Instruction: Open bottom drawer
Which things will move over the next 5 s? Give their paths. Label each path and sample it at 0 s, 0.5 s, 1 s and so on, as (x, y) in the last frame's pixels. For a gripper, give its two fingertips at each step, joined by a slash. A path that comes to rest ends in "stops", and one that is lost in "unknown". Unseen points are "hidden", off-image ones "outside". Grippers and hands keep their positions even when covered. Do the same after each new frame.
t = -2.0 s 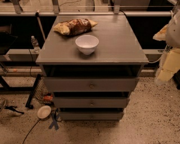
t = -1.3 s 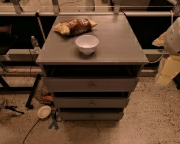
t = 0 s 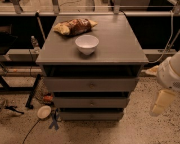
robot gripper with yellow fingers: (145, 72)/(152, 115) (141, 82)/(146, 124) (136, 92)/(140, 132) (131, 101)/(134, 139) (127, 110)/(127, 143) (126, 110)/(125, 143) (122, 111)/(121, 143) (119, 114)/(119, 143) (117, 114)/(118, 143) (116, 113)/(116, 141) (115, 113)/(114, 141)

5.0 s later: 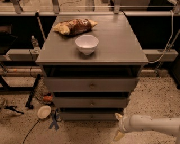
robot gripper with yellow fingers: (115, 113)/(114, 141) (115, 114)/(113, 141) (114, 115)/(112, 140) (113, 114)/(111, 138) (111, 113)/(110, 137) (109, 112)/(109, 135) (108, 111)/(107, 134) (106, 109)/(106, 131) (105, 107)/(104, 128) (104, 107)/(103, 125) (103, 109)/(102, 121)

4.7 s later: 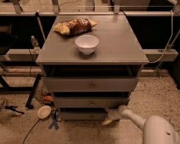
gray drawer with round knob: (91, 114) (91, 114) (91, 114) (91, 114) (91, 114) (91, 115) (91, 116) (91, 118) (91, 119) (91, 120) (91, 121)
robot gripper with yellow fingers: (103, 108)/(103, 124) (103, 109)/(102, 119) (102, 110)/(102, 118) (102, 111)/(102, 118) (102, 111)/(102, 118) (102, 111)/(102, 118) (102, 114)/(102, 121) (102, 117)/(102, 124) (103, 119)/(102, 126) (103, 121)/(102, 128) (103, 122)/(102, 130)

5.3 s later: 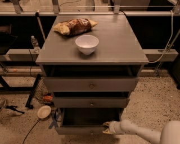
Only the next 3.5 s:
gray drawer with round knob: (91, 122) (91, 123) (91, 124) (91, 125) stops
robot gripper with yellow fingers: (103, 124)/(103, 132) (103, 127)/(103, 134) (104, 129)/(103, 136) (104, 131)/(104, 139) (104, 132)/(104, 140) (105, 133)/(104, 142) (105, 134)/(105, 143) (106, 129)/(107, 143)

